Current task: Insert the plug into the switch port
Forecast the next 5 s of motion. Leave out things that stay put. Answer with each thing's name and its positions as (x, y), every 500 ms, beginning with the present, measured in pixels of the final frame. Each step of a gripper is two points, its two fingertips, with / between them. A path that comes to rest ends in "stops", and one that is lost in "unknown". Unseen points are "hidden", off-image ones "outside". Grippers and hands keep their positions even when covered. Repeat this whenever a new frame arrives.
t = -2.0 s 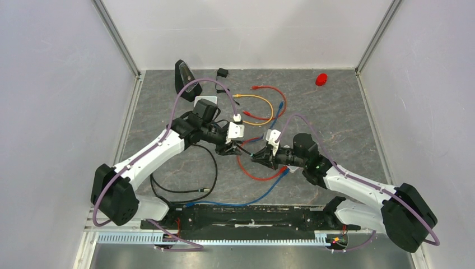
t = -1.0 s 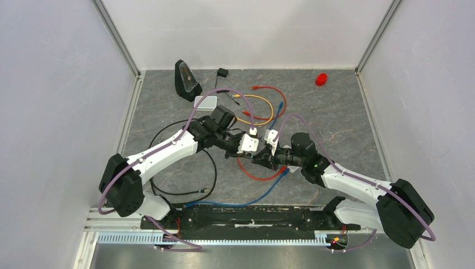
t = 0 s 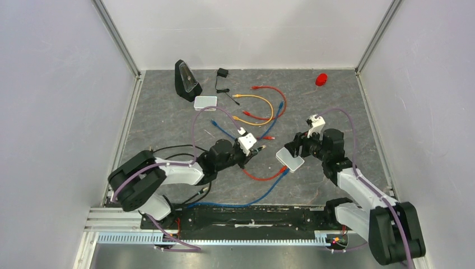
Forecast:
white network switch: (290, 159) (290, 158) (289, 159) (288, 159) (287, 159) (287, 159) (286, 159) (282, 160) (281, 161) stops
red network cable: (260, 158) (260, 158) (259, 159) (259, 159) (259, 159) (259, 159) (258, 159) (255, 161) (253, 162) stops
long blue network cable: (241, 193) (241, 193) (240, 195) (240, 195) (239, 195) (239, 196) (238, 196) (237, 198) stops
robot's left gripper: (257, 151)/(257, 151) (265, 161)/(265, 161) (272, 168)/(272, 168) (272, 170)/(272, 170) (273, 169)/(273, 169) (274, 168)/(274, 168) (274, 168)/(274, 168) (267, 171)/(267, 171) (267, 171)/(267, 171) (263, 173)/(263, 173) (263, 174)/(263, 174)
robot's right gripper: (285, 145)/(296, 141) (287, 151)/(297, 149) (288, 155)/(295, 154) (288, 154)/(294, 154) (287, 154)/(294, 154) (287, 153)/(293, 154) (287, 153)/(293, 154) (290, 154)/(295, 155) stops

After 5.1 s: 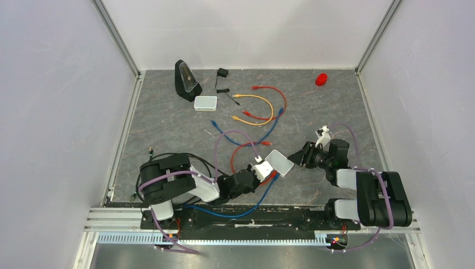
robot's right gripper: (288, 157)/(294, 158) (287, 157)/(293, 158) (284, 159)/(289, 159) (284, 159)/(288, 160) (283, 159)/(286, 159) stops

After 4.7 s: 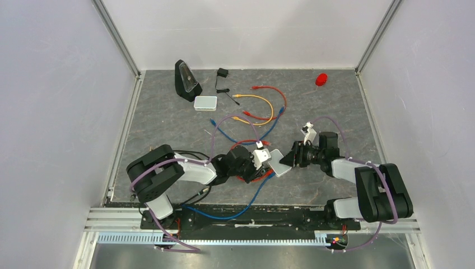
white network switch: (278, 163) (280, 161) (281, 160) (294, 157) (301, 157) stops
black network cable: (194, 177) (195, 177) (196, 178) (205, 175) (209, 174) stops
red network cable: (249, 161) (251, 161) (252, 161) (262, 155) (267, 153) stops
long blue network cable: (232, 202) (233, 200) (235, 198) (243, 194) (248, 192) stops
robot's left gripper: (261, 171)/(262, 173) (263, 172)/(263, 172) (267, 172)/(267, 172) (274, 167)/(274, 167) (285, 159)/(287, 167) (266, 115)/(278, 127) (214, 118)/(227, 115) (233, 125)/(240, 119) (238, 120)/(242, 117) (237, 116)/(237, 116) (234, 91)/(234, 91)
robot's right gripper: (280, 161)/(286, 161) (281, 158)/(283, 157) (283, 156)/(285, 156) (293, 146)/(300, 148) (310, 132)/(320, 134) (308, 133)/(319, 135) (303, 135)/(313, 135) (300, 136)/(309, 136) (299, 138)/(307, 138) (299, 137)/(308, 136) (299, 134)/(309, 133)

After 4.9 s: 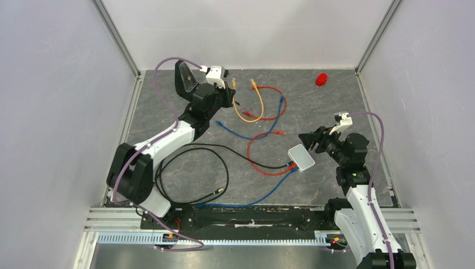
yellow network cable: (249, 102) (261, 141) (261, 150) (261, 156) (261, 158) stops
robot's left gripper: (234, 91)/(234, 91) (248, 117)/(248, 117) (251, 122)/(251, 122) (253, 127)/(253, 127) (254, 130)/(254, 130) (253, 132)/(254, 134) (254, 138)/(256, 142) (254, 140)/(255, 142) stops
robot's right gripper: (299, 134)/(309, 133) (295, 130)/(305, 128) (284, 129)/(292, 126) (269, 130)/(276, 129) (262, 128)/(266, 128) (261, 128)/(261, 128) (261, 134)/(261, 134) (262, 137)/(262, 137) stops

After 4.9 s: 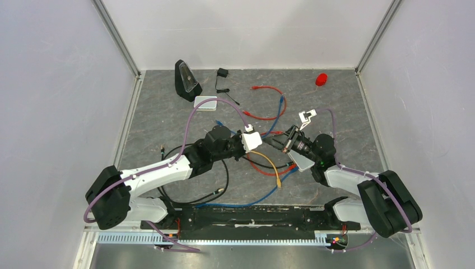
yellow network cable: (262, 161) (265, 158) (268, 155) (272, 152) (245, 136) (248, 136) (254, 139) (256, 140) stops
robot's left gripper: (255, 143)/(255, 144) (256, 144)/(256, 144) (263, 155)/(263, 155) (253, 136)/(253, 136) (240, 123)/(240, 123) (266, 156)/(266, 156) (274, 161)/(274, 161) stops
robot's right gripper: (263, 138)/(263, 138) (268, 136)/(271, 136) (297, 131)/(306, 132) (297, 138)/(306, 138) (299, 136)/(308, 136) (299, 140)/(309, 141) (298, 143)/(305, 144) (295, 144)/(301, 145) stops

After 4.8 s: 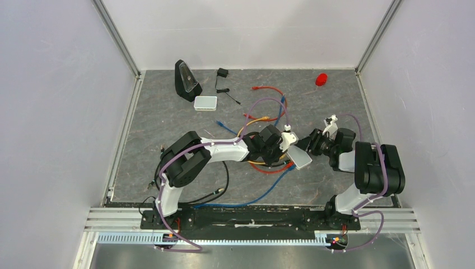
white network switch: (298, 156) (298, 157) (298, 157) (298, 158) (295, 157) (292, 156) (289, 156) (287, 156) (286, 156) (291, 151) (295, 147)
robot's left gripper: (278, 160)/(278, 160) (279, 162)/(279, 162) (278, 164)/(278, 164) (278, 162)/(278, 162) (276, 160)/(276, 160) (272, 161)/(272, 161) (269, 162)/(269, 162) (268, 160)/(268, 160) (267, 160)/(267, 160) (270, 155)/(270, 155) (277, 136)/(284, 144)
robot's right gripper: (294, 143)/(299, 145) (295, 145)/(299, 147) (295, 145)/(298, 147) (293, 145)/(297, 147) (292, 145)/(296, 145) (289, 148)/(293, 147) (284, 147)/(289, 146) (283, 147)/(286, 146) (282, 148)/(285, 148) (285, 144)/(292, 146) (297, 136)/(313, 135)

